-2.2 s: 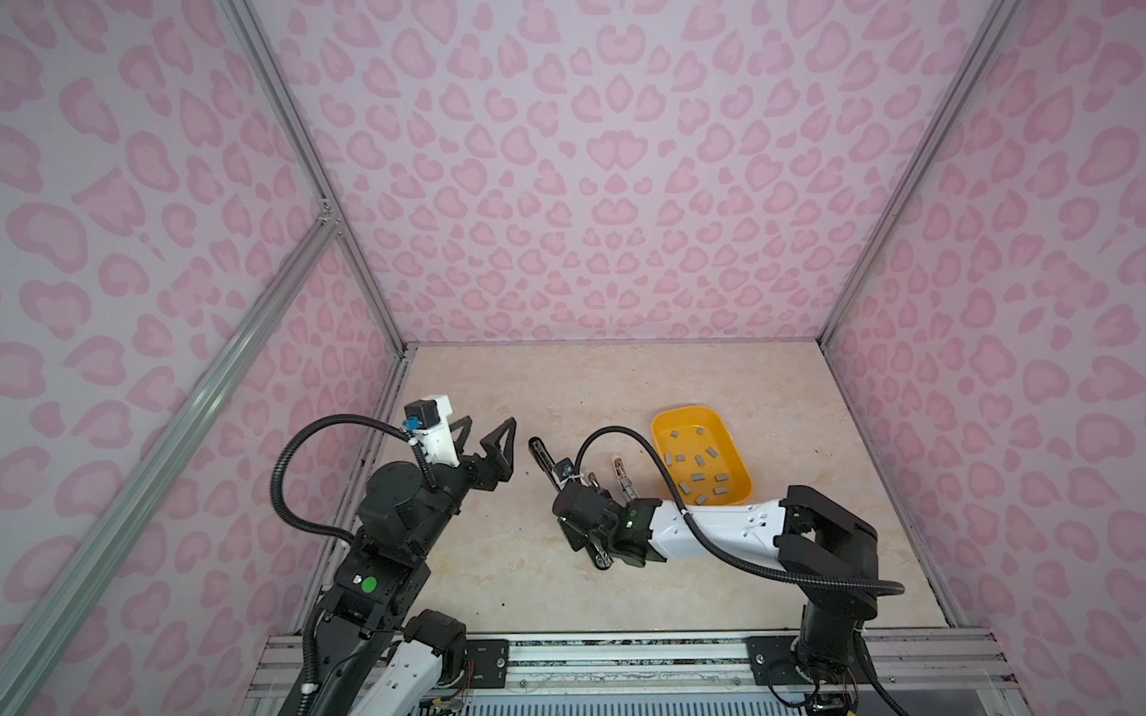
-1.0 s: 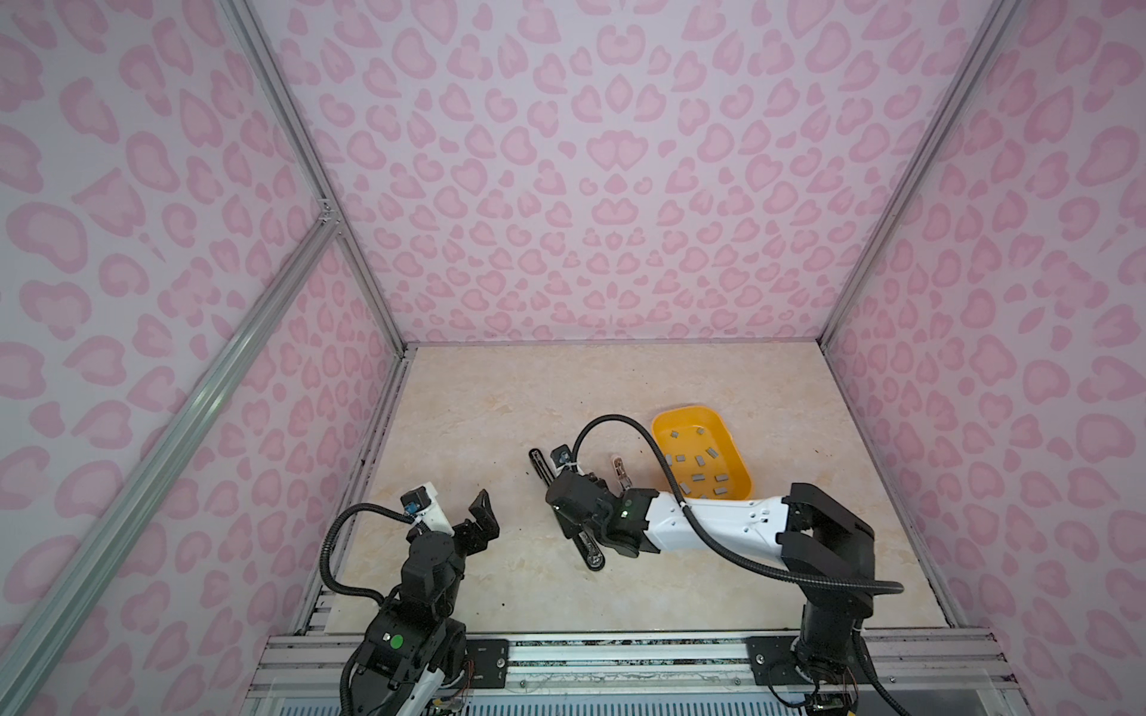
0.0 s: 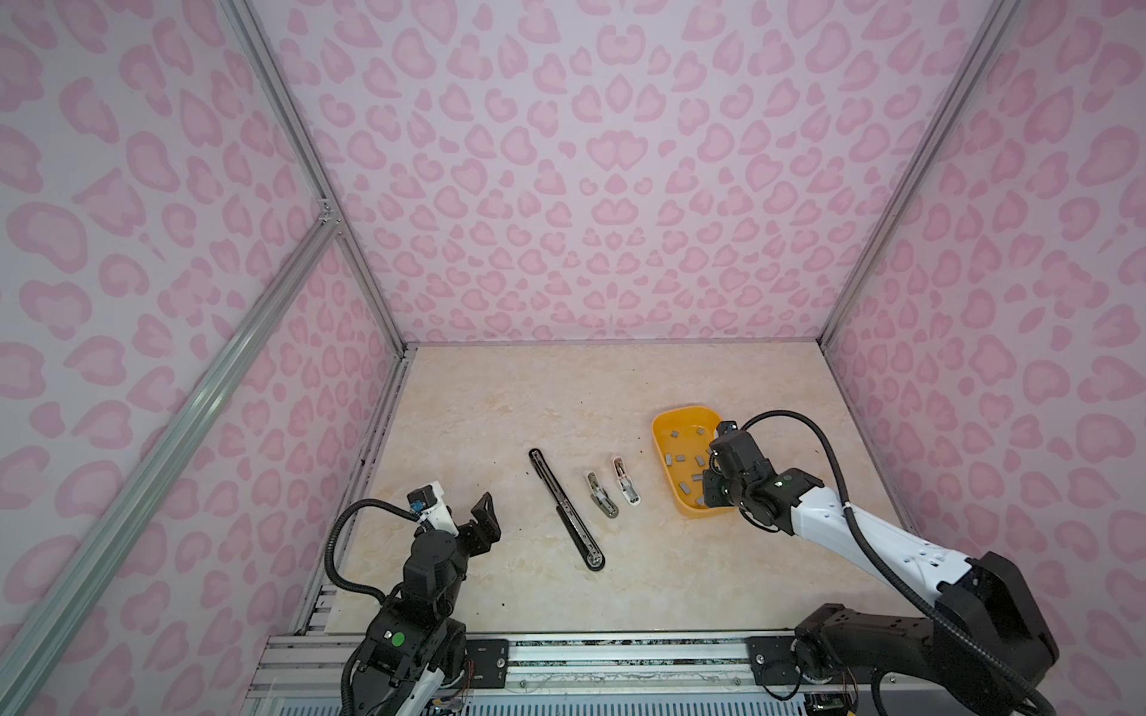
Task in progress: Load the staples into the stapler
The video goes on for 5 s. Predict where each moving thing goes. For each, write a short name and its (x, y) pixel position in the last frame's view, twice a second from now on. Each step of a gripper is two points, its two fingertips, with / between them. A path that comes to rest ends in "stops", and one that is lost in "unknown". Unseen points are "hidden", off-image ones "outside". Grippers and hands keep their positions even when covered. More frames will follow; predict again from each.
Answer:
robot's right gripper: (708, 481)/(719, 480) (687, 492)/(692, 492) (676, 505)/(686, 504) (688, 468)/(701, 465) (686, 469)/(699, 466) (690, 473)/(702, 471) (693, 471)/(697, 470) (699, 466)/(702, 465) (681, 458)/(685, 457) (617, 479)/(619, 477) (626, 488)/(629, 486)

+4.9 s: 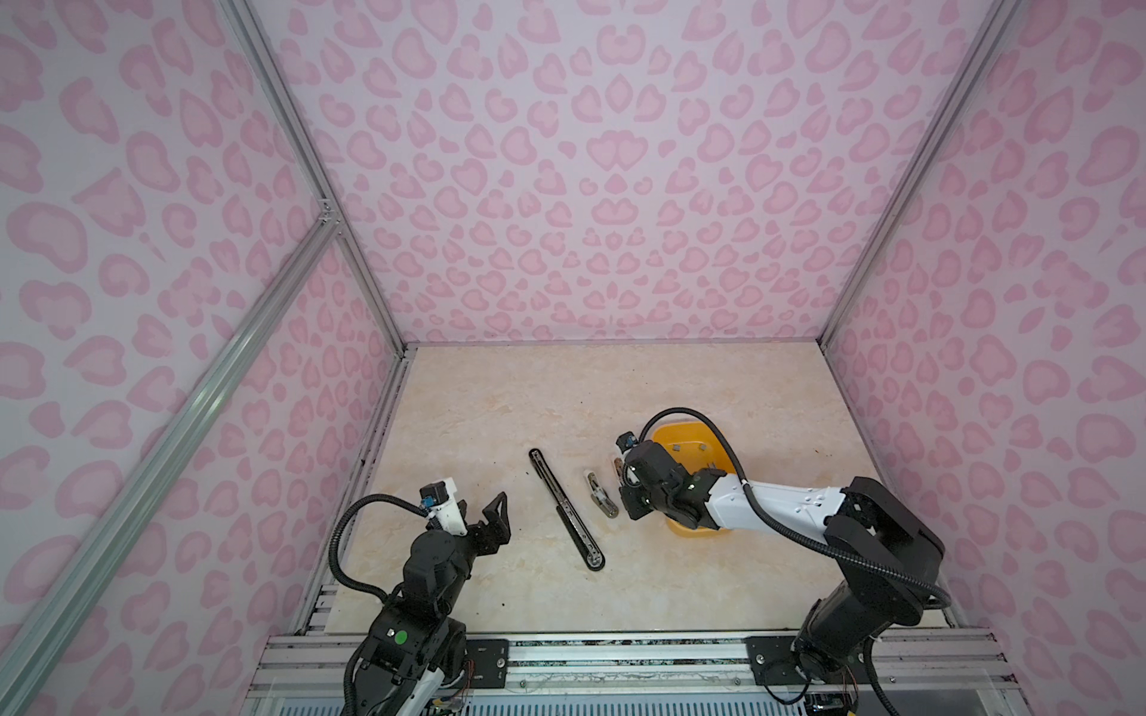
robot's left gripper: (465, 502)/(504, 495) (478, 499)/(516, 498) (491, 499)/(526, 502) (488, 496)/(523, 499) stops

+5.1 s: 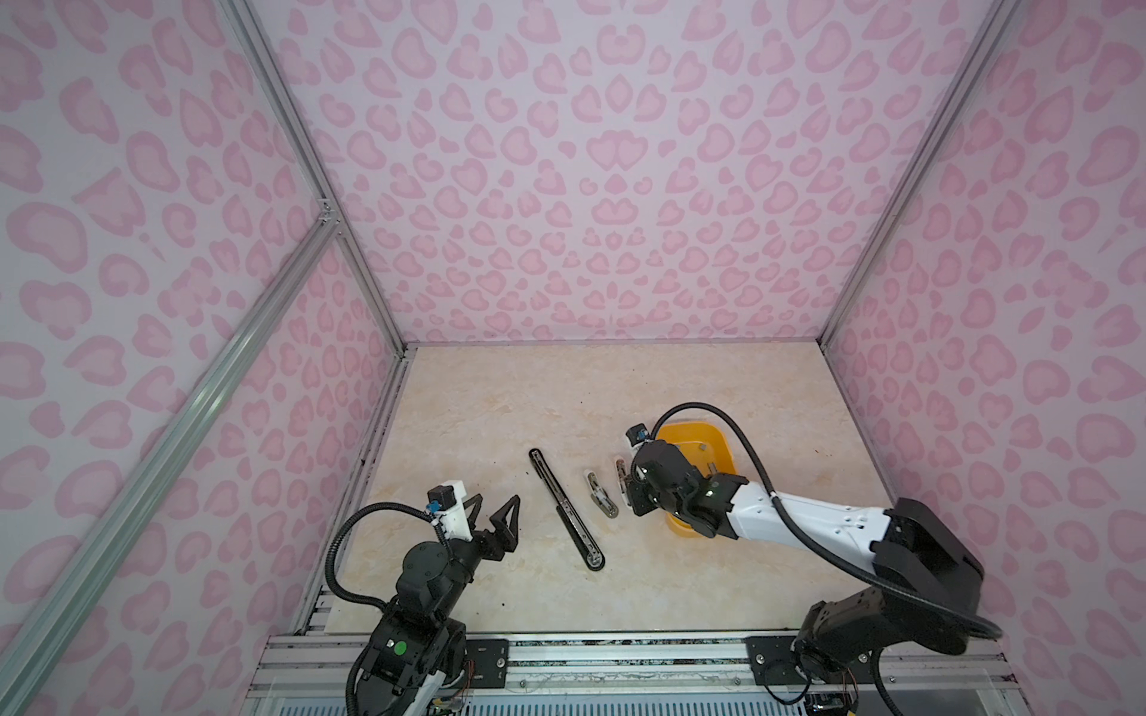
robot's right gripper: (626, 480)/(637, 475) (708, 453)/(720, 453) (680, 460)/(693, 459) (690, 461)/(704, 460) (665, 462)/(673, 462) (657, 465)/(663, 464) (662, 471)/(672, 470) (665, 475)/(676, 474) (667, 474)/(684, 473) (661, 482)/(678, 479) (670, 489)/(679, 487)

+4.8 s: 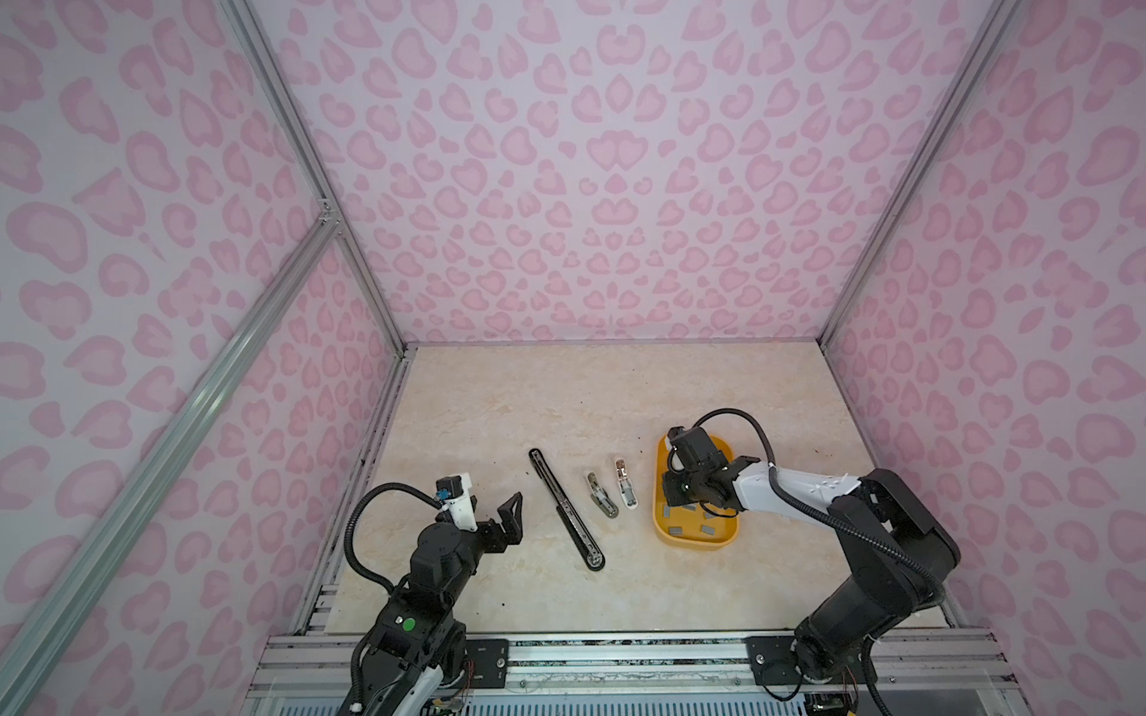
robot's right gripper: (664, 489)/(676, 487) (668, 487)/(677, 485) (668, 485)/(676, 483) (671, 481)/(677, 480) (672, 480)/(679, 478) (670, 478)/(678, 476) (676, 481)/(680, 480) (684, 479)/(687, 478) (657, 467)/(661, 466) (606, 493)/(609, 491) (605, 494)/(608, 492)

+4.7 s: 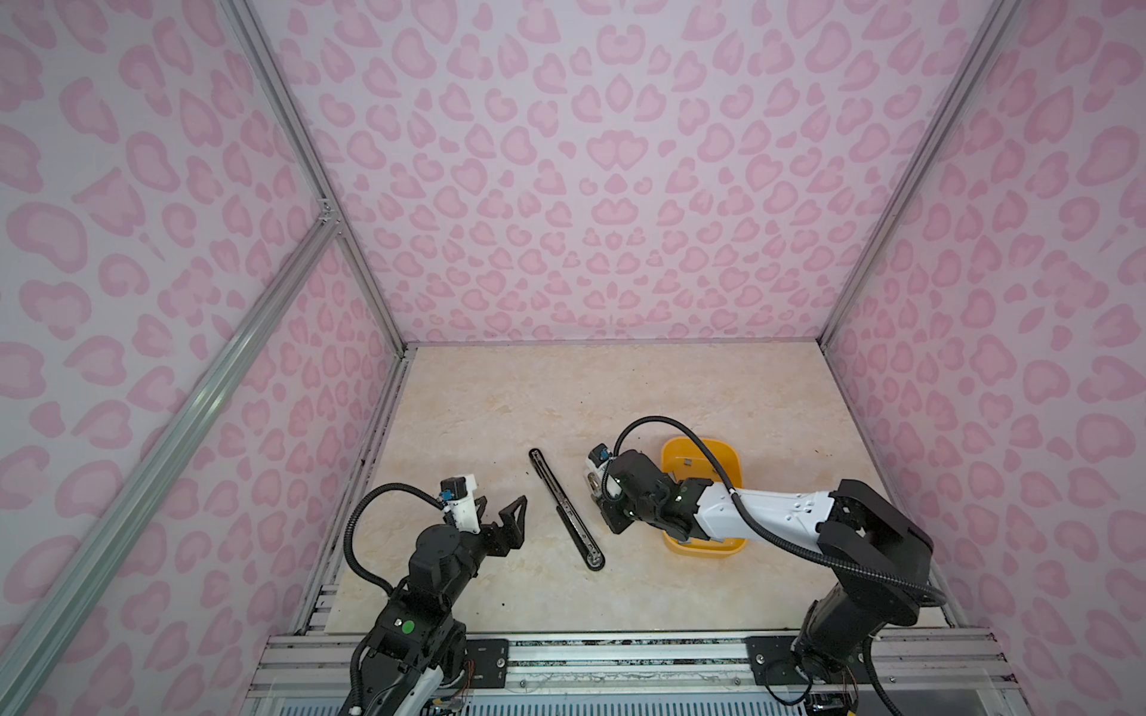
robot's right gripper: (598, 501)/(601, 499) (604, 495)/(606, 494) (601, 496)/(604, 494) (601, 497)/(603, 495) (601, 499)/(603, 497) (600, 499)/(602, 498) (603, 502)/(605, 500) (604, 510)/(615, 503) (608, 503)/(615, 499) (615, 490)/(623, 486) (707, 465)/(727, 465)

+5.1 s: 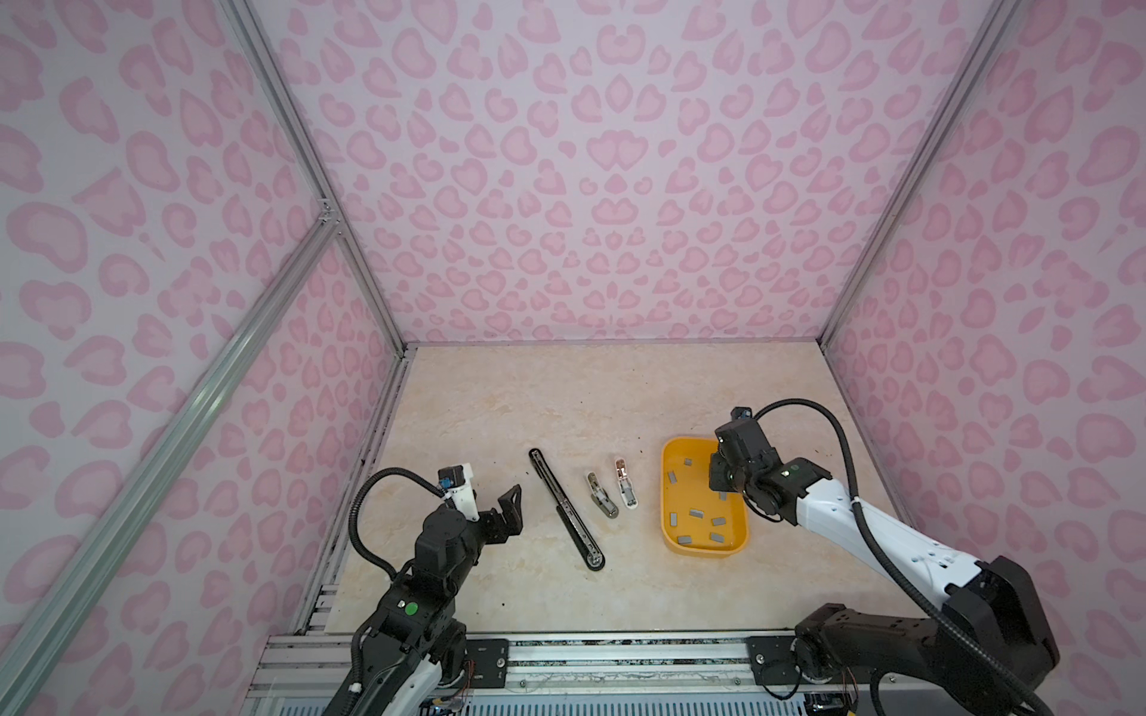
robot's left gripper: (475, 492)/(518, 488) (483, 463)/(528, 460) (497, 449)/(540, 450) (509, 428)/(550, 432) (515, 390)/(553, 395) (502, 374)/(540, 378) (493, 385)/(531, 388) (486, 391)/(524, 393) stops
robot's right gripper: (715, 465)/(730, 466) (705, 484)/(719, 485) (694, 471)/(709, 472) (691, 465)/(703, 466) (696, 468)/(712, 469) (689, 514)/(706, 511) (707, 527)/(727, 529) (703, 526)/(724, 532) (701, 510)/(716, 514) stops

